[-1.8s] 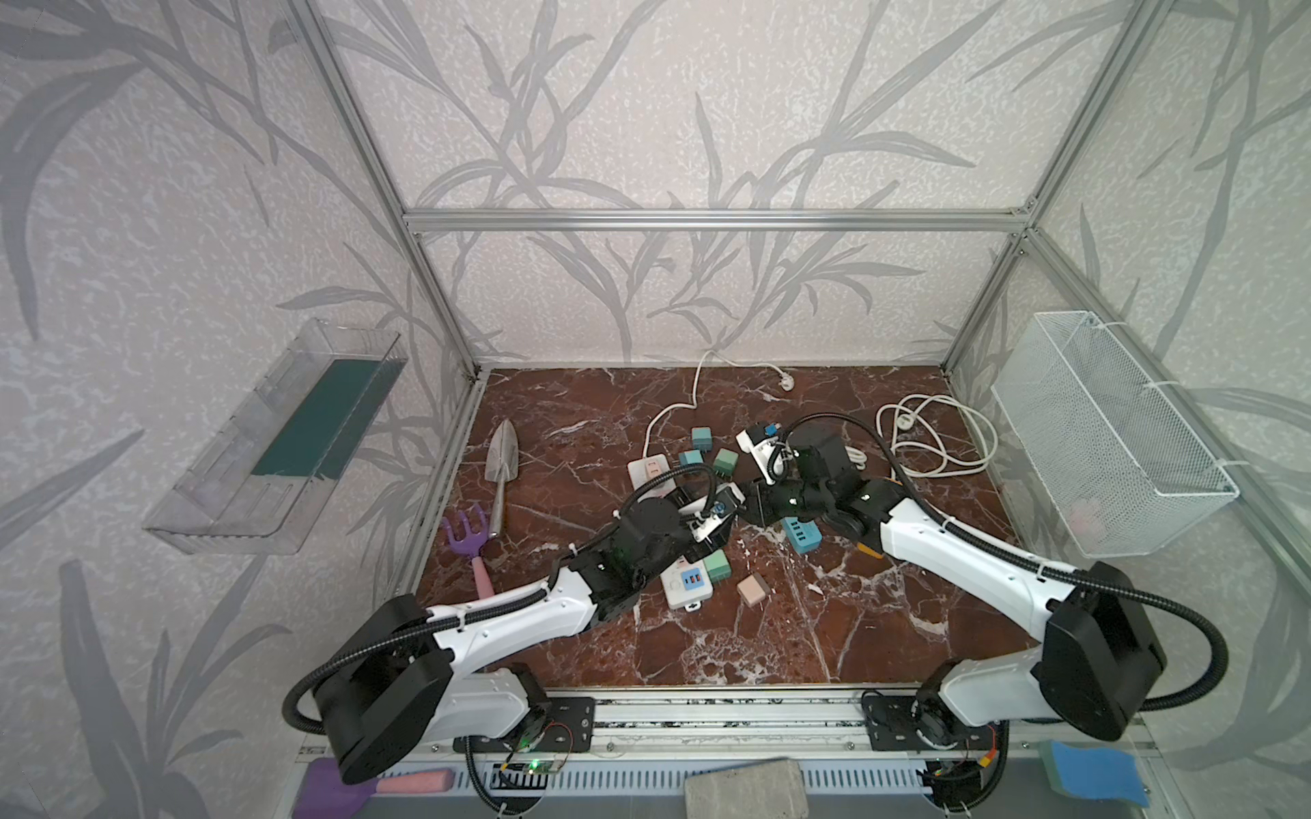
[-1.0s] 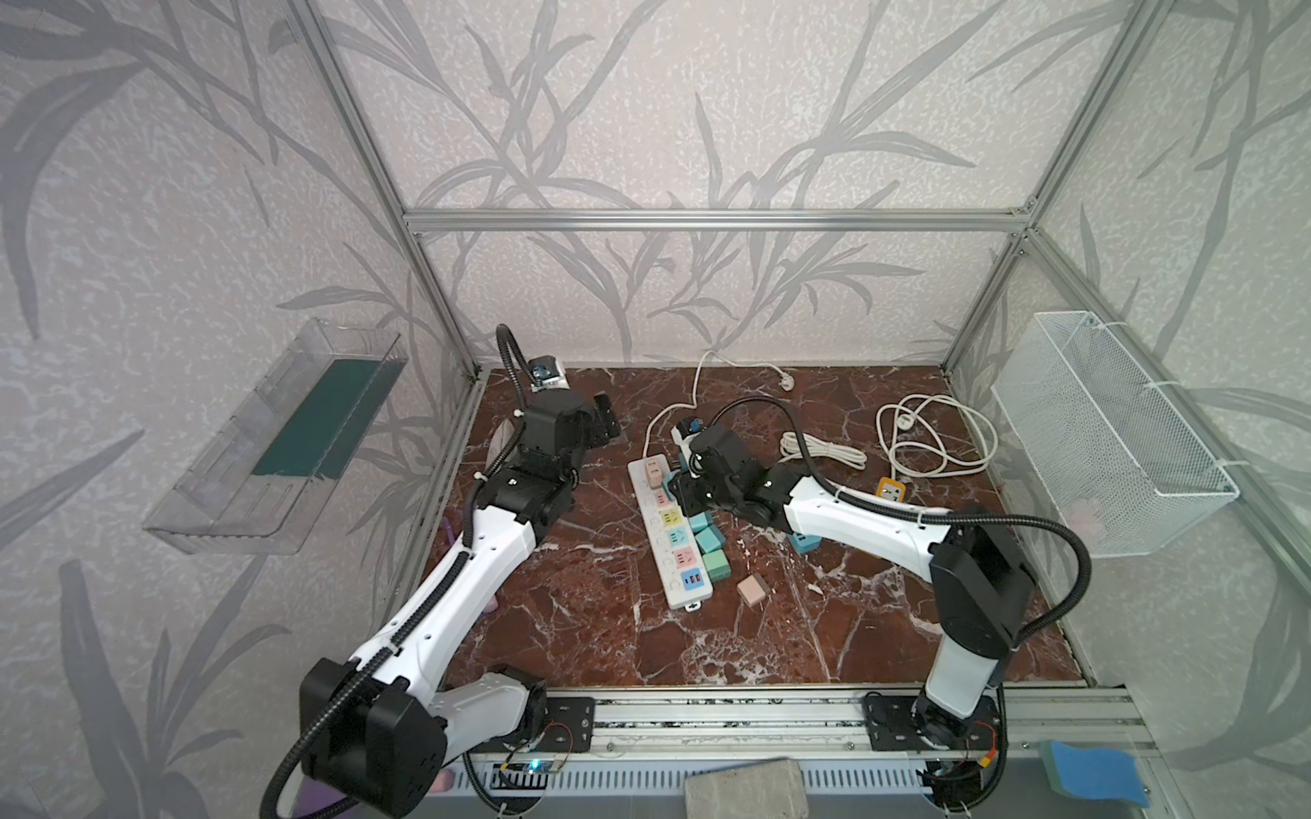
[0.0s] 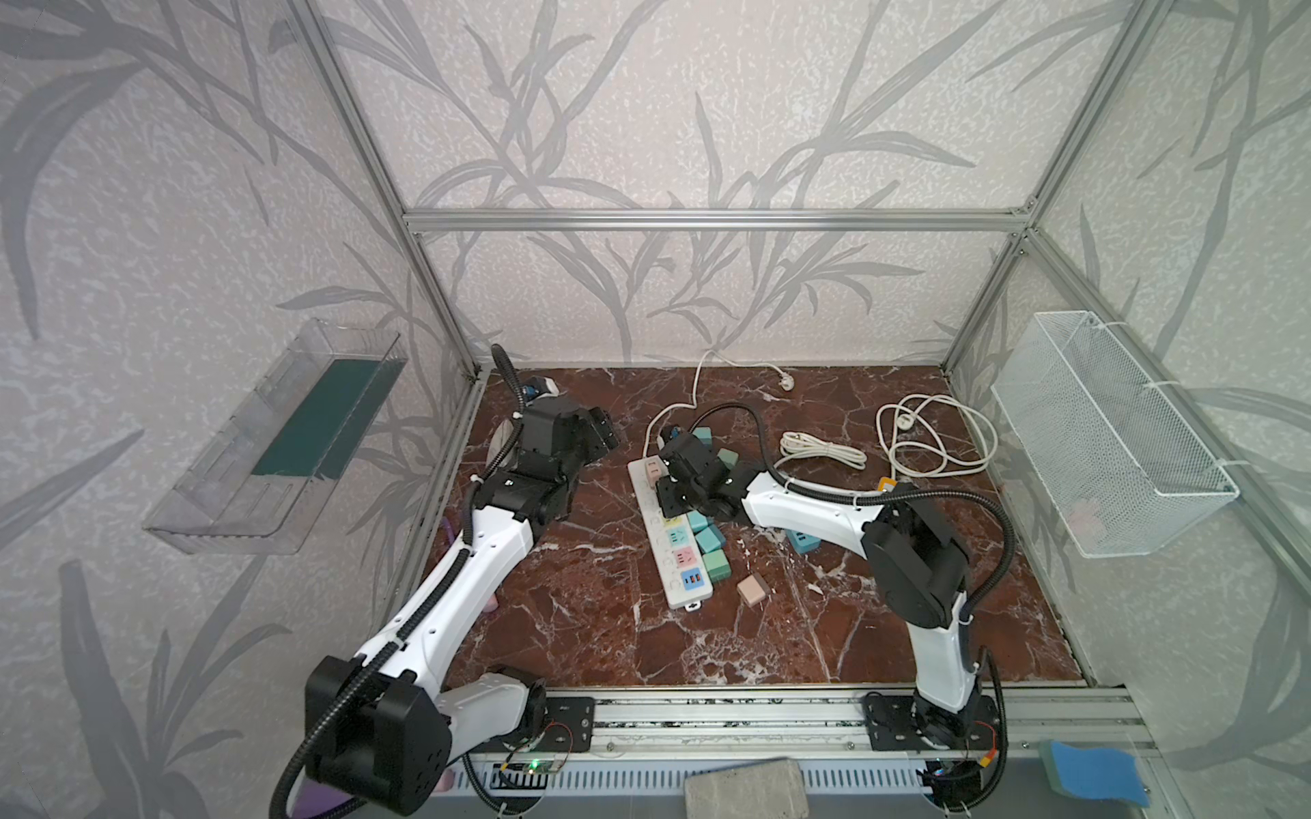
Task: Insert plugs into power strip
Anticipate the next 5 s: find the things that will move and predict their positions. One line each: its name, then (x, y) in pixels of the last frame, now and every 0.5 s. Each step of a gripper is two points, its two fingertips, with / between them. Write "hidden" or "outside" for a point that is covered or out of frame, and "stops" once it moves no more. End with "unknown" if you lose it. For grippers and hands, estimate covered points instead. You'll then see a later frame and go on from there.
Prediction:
white power strip: (670, 532) (670, 532) (672, 534) (672, 532) (667, 527) (658, 527) (647, 528) stops
robot's right gripper: (659, 491)/(671, 487) (656, 490)/(669, 485) (656, 494)/(669, 490) (653, 494)/(666, 490) (652, 489)/(665, 485) (648, 488)/(661, 484) (637, 486)/(650, 483) (623, 491)/(636, 488) (619, 518)/(647, 509) (620, 491)/(651, 480) (625, 478)/(653, 468)

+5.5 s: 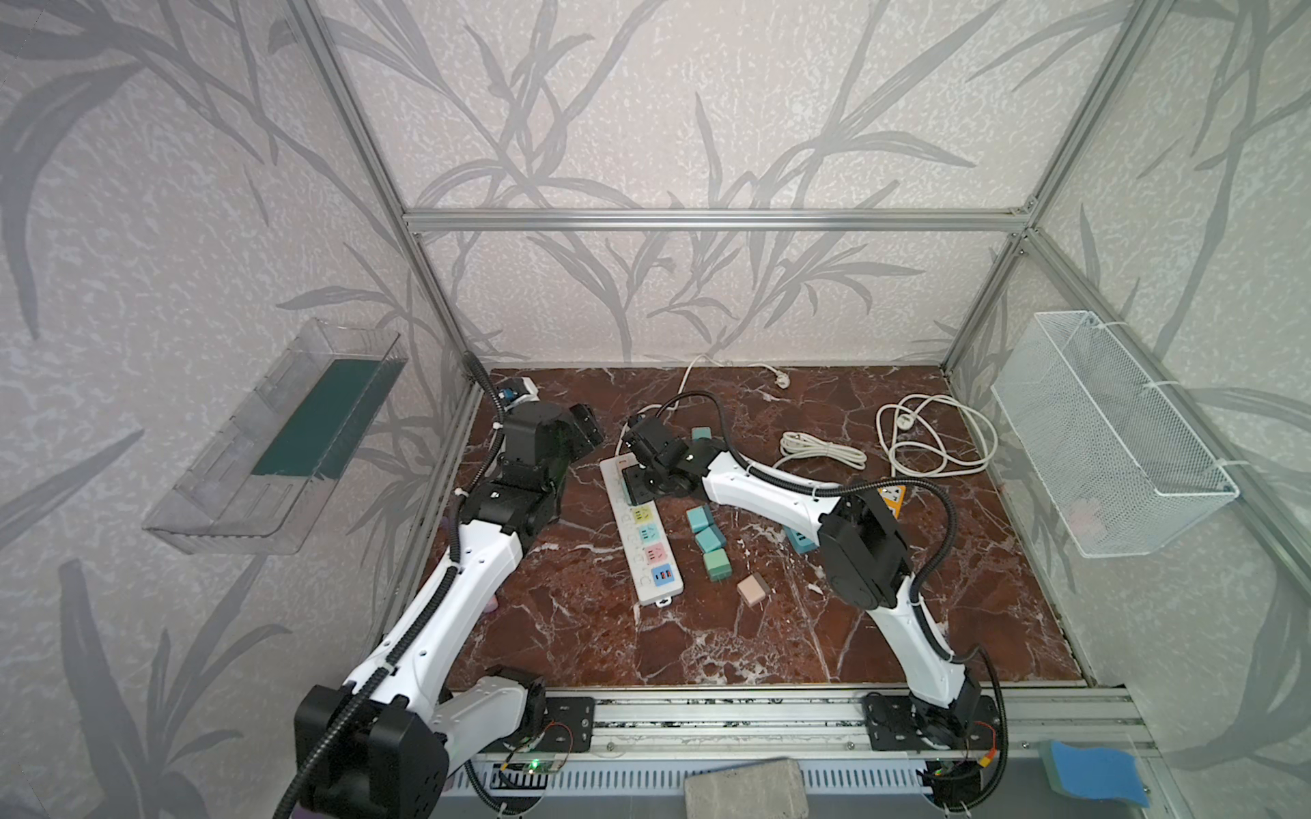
green plug: (717, 563) (717, 563) (717, 563) (717, 563) (717, 563) (717, 563) hidden hidden hidden hidden (760, 545)
robot's left gripper: (548, 431)/(588, 408) (549, 431)/(588, 408) (561, 427)/(600, 406) (634, 442)/(672, 437) (708, 525)/(739, 538) (708, 541)/(742, 557) (699, 563)/(736, 566) (701, 568)/(728, 567) (704, 570)/(724, 570) (731, 546)/(751, 553) (755, 526)/(771, 544)
robot's right gripper: (628, 484)/(654, 474) (630, 483)/(655, 474) (647, 477)/(676, 467) (784, 538)/(815, 533) (819, 529)/(851, 530) (815, 529)/(847, 530) (806, 529)/(840, 529) (803, 528)/(837, 528) (801, 529)/(834, 528) (798, 527)/(818, 527) (771, 529)/(795, 526)

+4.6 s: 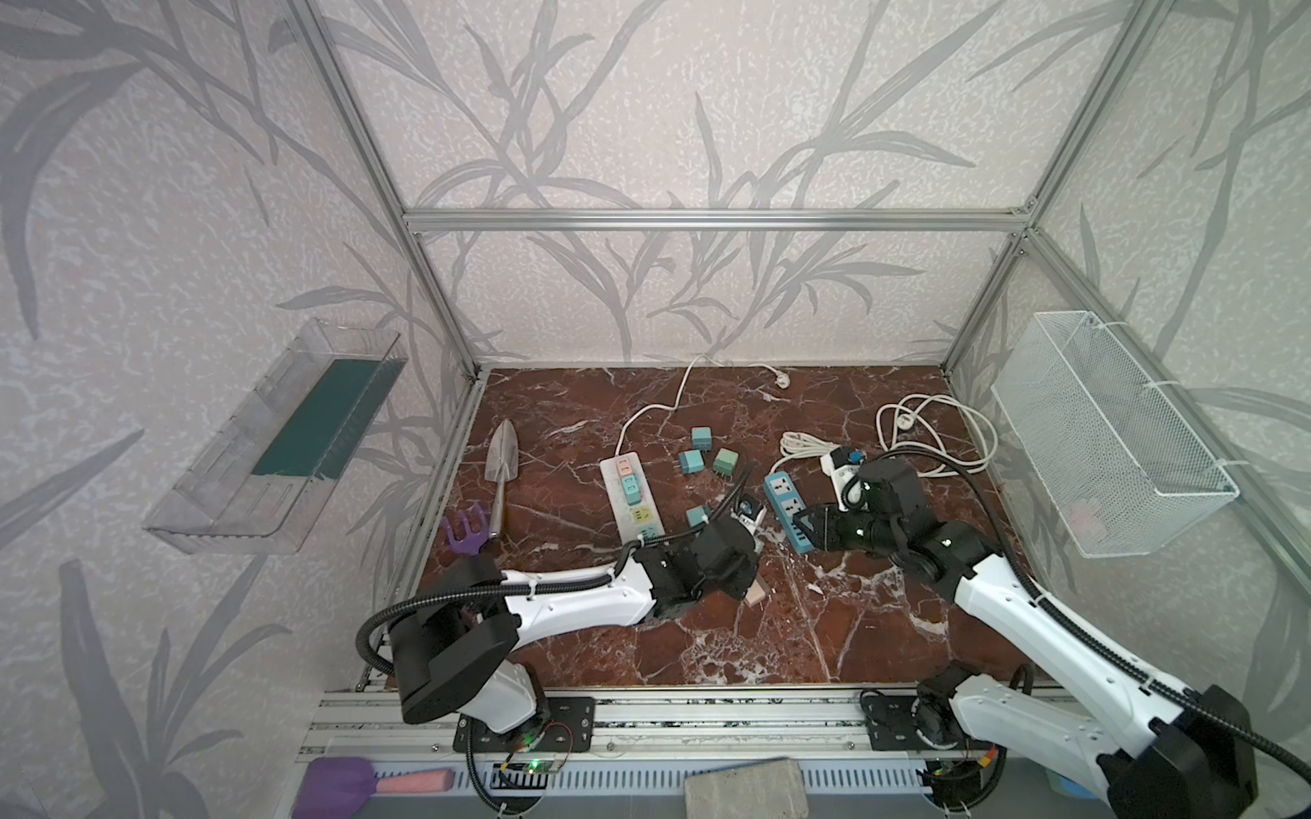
green plug: hidden hidden hidden hidden (764, 521) (715, 516) (653, 514) hidden hidden hidden hidden
robot's left gripper: (738, 544)/(757, 557) (758, 525)/(774, 543) (765, 532)/(780, 551) (757, 524)/(777, 548) (698, 490)/(736, 515) (540, 457)/(586, 445) (517, 458)/(554, 437) (535, 459)/(566, 437) (546, 460)/(574, 437) stops
robot's right gripper: (793, 518)/(808, 518) (766, 535)/(790, 531) (762, 538)/(775, 536) (764, 534)/(773, 532) (769, 520)/(779, 518) (708, 515)/(720, 509) (647, 515)/(659, 509) (632, 500)/(644, 494) stops

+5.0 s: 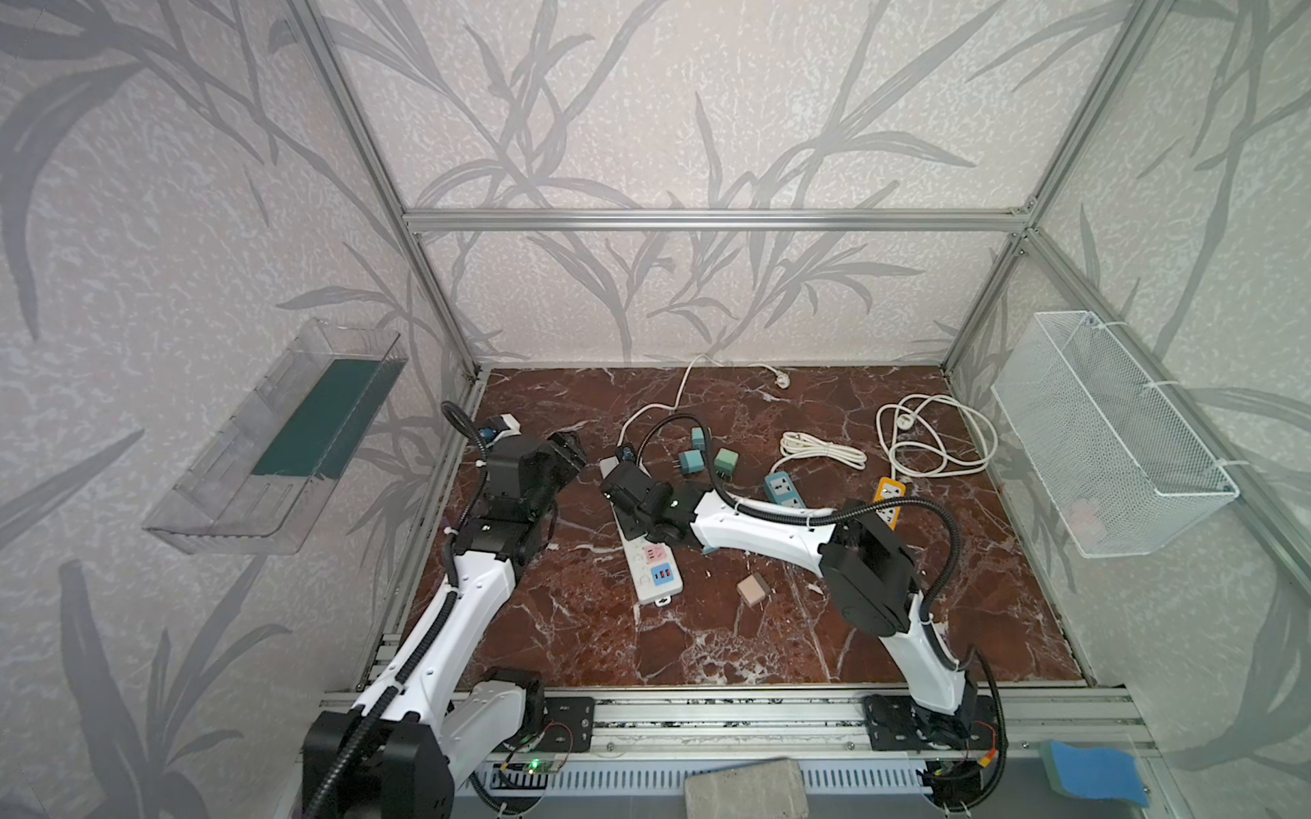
robot's left gripper: (549, 458)/(574, 434) (549, 458)/(572, 434) (547, 458)/(571, 434) (551, 459)/(574, 434) (553, 453)/(576, 430) (553, 454)/(576, 430) (552, 455)/(575, 431) (555, 455)/(578, 431) (586, 456)/(612, 438) (670, 488)/(701, 494) (678, 507)/(710, 517)
robot's right gripper: (629, 505)/(642, 499) (628, 504)/(641, 500) (629, 507)/(642, 503) (623, 520)/(647, 511) (610, 505)/(642, 491) (626, 474)/(653, 462) (636, 497)/(659, 487) (634, 494)/(658, 482) (719, 505)/(745, 496) (786, 537)/(816, 533) (795, 533)/(825, 531)

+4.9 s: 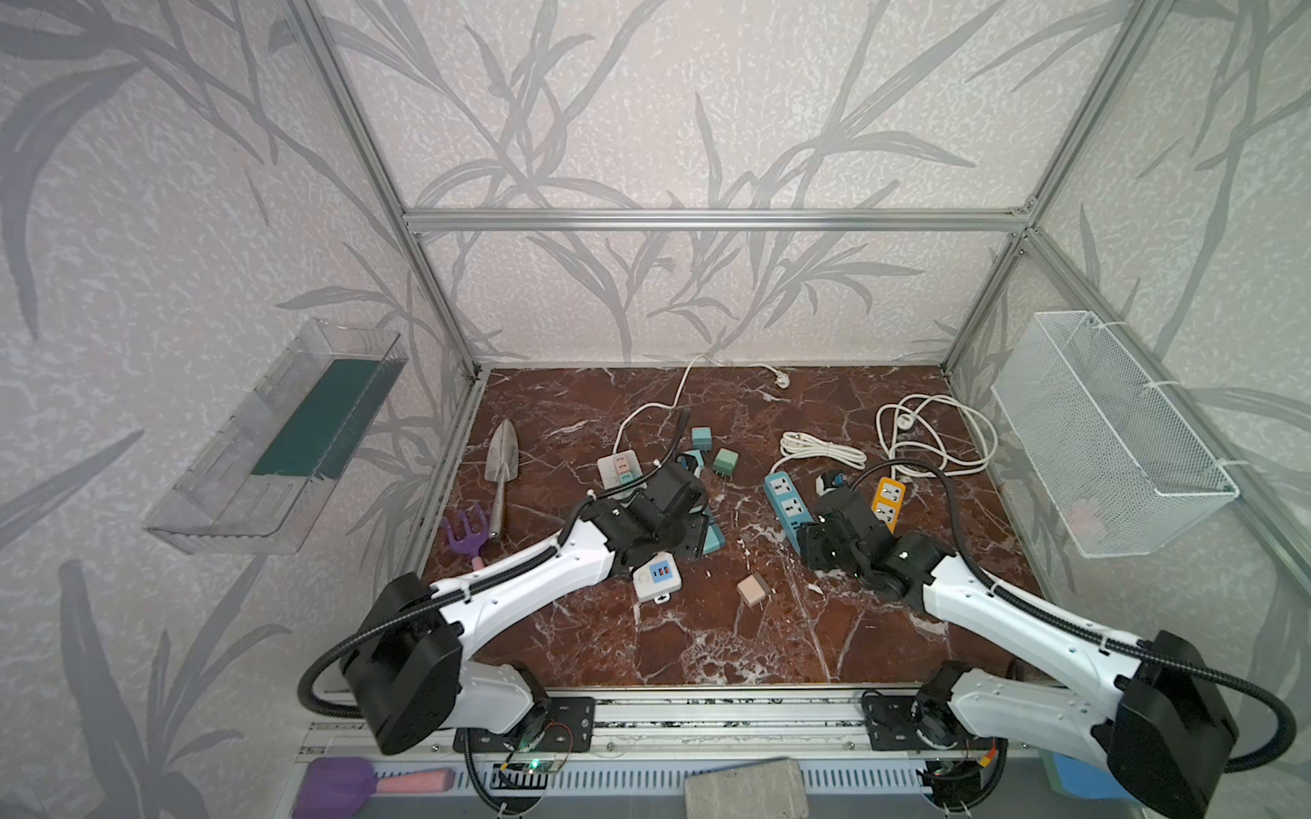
green plug: (725, 463) hidden (725, 463) hidden hidden hidden (732, 466) (740, 485) (744, 489) (746, 489) (729, 493)
robot's left gripper: (672, 520)/(705, 531) (699, 457)/(728, 467) (717, 451)/(742, 462) (711, 461)/(735, 472) (716, 459)/(731, 466) (722, 458)/(738, 467) (726, 463)/(742, 477) (729, 487)/(742, 506) (735, 492)/(747, 511) (730, 485)/(749, 512) (660, 439)/(706, 468)
robot's right gripper: (798, 534)/(828, 533) (798, 524)/(828, 523) (806, 515)/(843, 516) (800, 516)/(837, 516) (796, 517)/(833, 517) (800, 513)/(835, 512) (779, 490)/(806, 486) (738, 500)/(762, 491) (736, 498)/(746, 494) stops

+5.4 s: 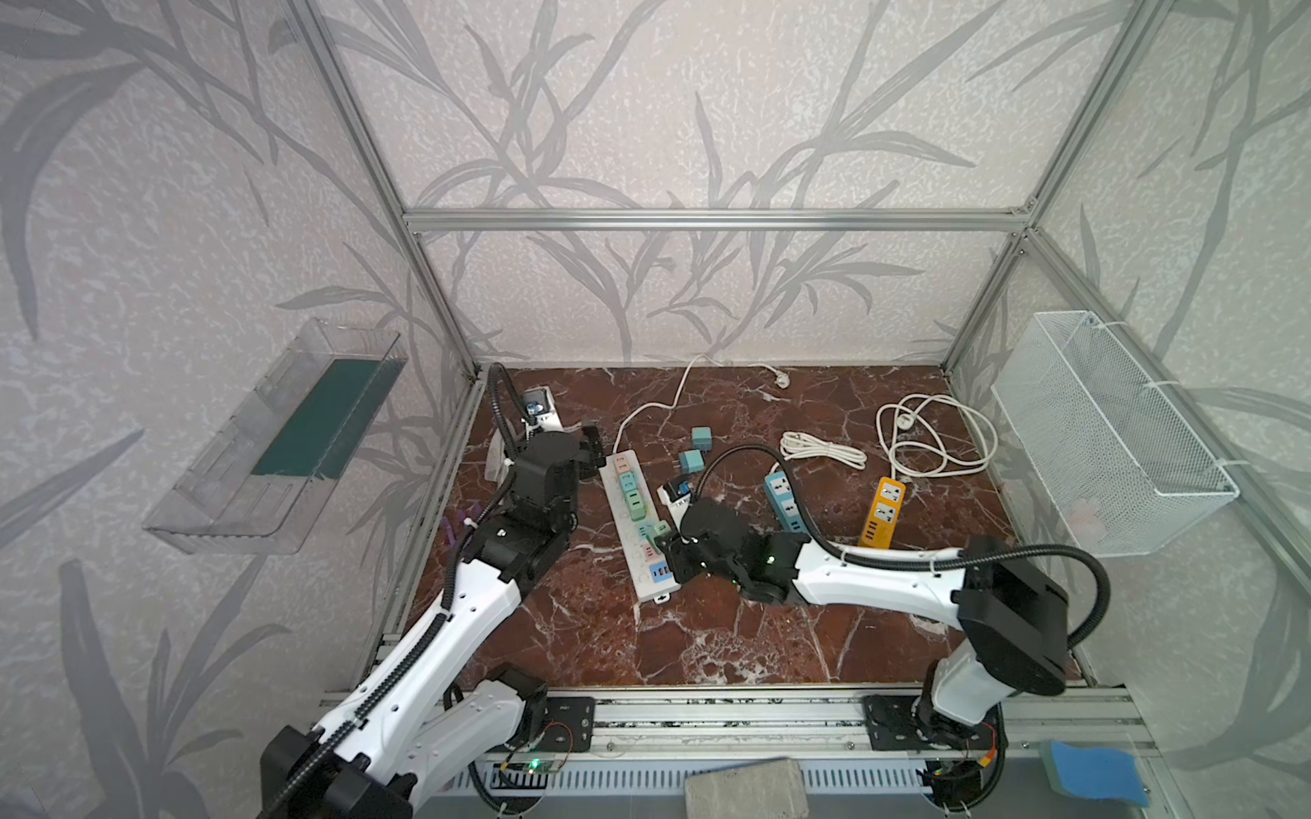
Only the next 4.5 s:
green plug: (653, 530) hidden hidden hidden hidden hidden hidden hidden hidden (633, 512)
robot's left gripper: (534, 430)/(586, 420) (540, 448)/(585, 433) (539, 446)/(584, 430) (539, 447)/(583, 431) (540, 447)/(584, 431) (538, 446)/(582, 430) (536, 446)/(580, 429) (531, 444)/(580, 426) (577, 446)/(614, 439) (649, 469)/(677, 470)
robot's right gripper: (657, 538)/(669, 531) (640, 522)/(652, 517) (642, 524)/(654, 519) (644, 521)/(657, 516) (639, 523)/(652, 517) (634, 520)/(647, 516) (624, 515)/(636, 510) (612, 532)/(642, 516) (714, 533)/(744, 520) (786, 544)/(814, 538)

